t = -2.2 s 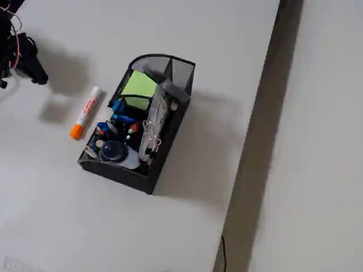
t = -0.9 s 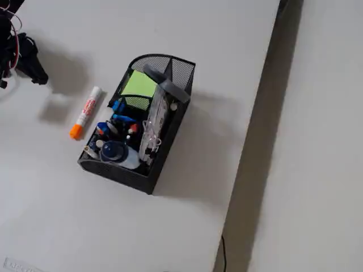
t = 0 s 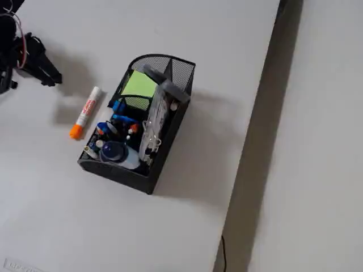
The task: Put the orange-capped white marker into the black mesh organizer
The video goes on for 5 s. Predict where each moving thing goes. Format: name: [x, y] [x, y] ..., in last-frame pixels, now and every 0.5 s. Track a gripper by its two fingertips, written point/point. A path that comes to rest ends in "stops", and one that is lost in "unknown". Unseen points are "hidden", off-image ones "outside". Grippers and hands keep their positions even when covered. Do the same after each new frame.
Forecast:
orange-capped white marker: [86, 113] [86, 113] [86, 113] [84, 91] [85, 76] [101, 85] [116, 95] [126, 101] stops
black robot gripper: [53, 86]/[61, 82] [64, 97]/[77, 99] [75, 108]/[94, 116] [76, 88]/[92, 87] [79, 75]/[94, 66] [94, 89]/[112, 72] [109, 103]/[130, 78] [105, 106]/[128, 74] [76, 95]/[96, 65] [52, 86]/[61, 75] [43, 84]/[47, 80]

